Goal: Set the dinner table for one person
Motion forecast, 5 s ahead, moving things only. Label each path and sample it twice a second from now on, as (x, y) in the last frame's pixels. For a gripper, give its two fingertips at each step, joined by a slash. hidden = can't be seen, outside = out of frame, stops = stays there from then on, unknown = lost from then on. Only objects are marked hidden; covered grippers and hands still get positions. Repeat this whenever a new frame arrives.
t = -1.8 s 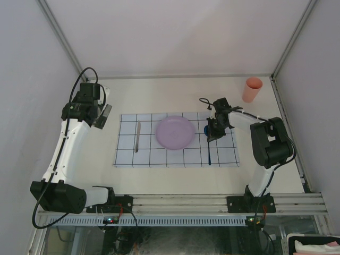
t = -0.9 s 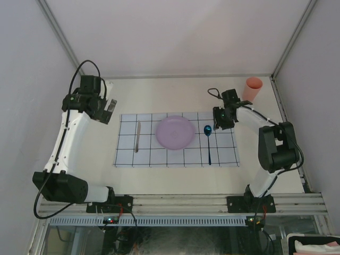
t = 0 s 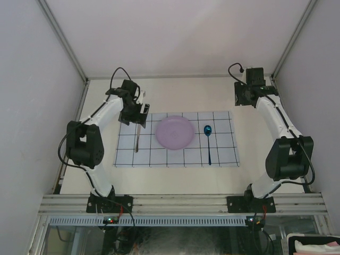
robot's left gripper: (130, 125)/(144, 127) (131, 133)/(145, 134) (130, 135)/(143, 137) (133, 138)/(142, 139) (135, 138)/(140, 139) (136, 138)/(138, 139) (136, 139)/(137, 139) (137, 139)/(137, 139) (139, 138)/(139, 138) (138, 142)/(138, 142) (140, 144)/(140, 144)
robot's right gripper: (237, 102)/(246, 102) (245, 104)/(254, 103) (245, 105)/(254, 104) (244, 106)/(253, 105) (244, 107)/(253, 106) (243, 107)/(251, 106) (242, 107)/(251, 106) (242, 107)/(251, 106) (240, 107)/(248, 106) (237, 108)/(245, 107) (238, 114)/(246, 113)

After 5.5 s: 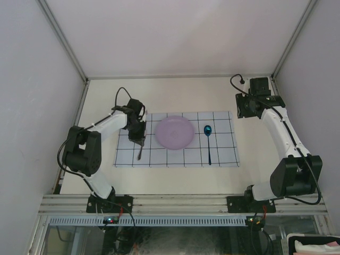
robot's left gripper: (143, 145)/(143, 145) (141, 141)/(144, 142) (137, 143)/(144, 144) (139, 145)/(144, 146) (141, 146)/(141, 146) (143, 147)/(143, 147) (142, 149)/(142, 149) (140, 149)/(140, 149) (141, 149)/(141, 149) (131, 133)/(132, 133) (113, 109)/(132, 115)
robot's right gripper: (238, 115)/(246, 114) (238, 115)/(246, 113) (236, 115)/(244, 113) (237, 115)/(245, 113) (237, 115)/(245, 113) (236, 115)/(244, 113) (235, 115)/(243, 113) (235, 117)/(243, 115) (235, 117)/(243, 115) (233, 118)/(241, 115) (235, 126)/(244, 124)

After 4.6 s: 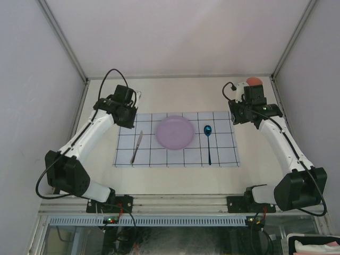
robot's left gripper: (130, 126)/(131, 127) (112, 109)/(132, 115) (117, 141)/(135, 146) (121, 141)/(139, 145) (126, 147)/(143, 150) (128, 152)/(143, 154) (128, 153)/(140, 155) (132, 149)/(139, 151) (135, 150)/(138, 152) (137, 151)/(138, 152) (138, 151)/(138, 151)
robot's right gripper: (232, 119)/(240, 117) (238, 127)/(246, 125) (240, 128)/(249, 126) (242, 131)/(263, 128) (248, 130)/(270, 129) (249, 133)/(270, 131) (249, 133)/(270, 132) (251, 133)/(272, 133) stops

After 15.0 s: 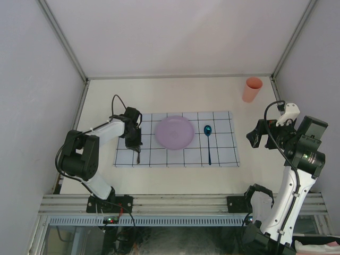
robot's left gripper: (140, 151)/(140, 151) (140, 151)/(140, 151) (129, 139)/(143, 139) (109, 120)/(124, 120) (128, 136)/(140, 138) (133, 145)/(143, 147) (137, 146)/(144, 147) (140, 148)/(141, 148) (140, 148)/(141, 148) (141, 147)/(141, 147) (139, 146)/(139, 146)
robot's right gripper: (248, 135)/(269, 133) (248, 135)/(269, 133) (247, 137)/(267, 135) (241, 132)/(260, 128) (239, 130)/(258, 126) (240, 128)/(259, 123) (240, 130)/(259, 125) (242, 130)/(261, 125) (242, 130)/(261, 125) (241, 132)/(259, 127) (240, 134)/(259, 129)

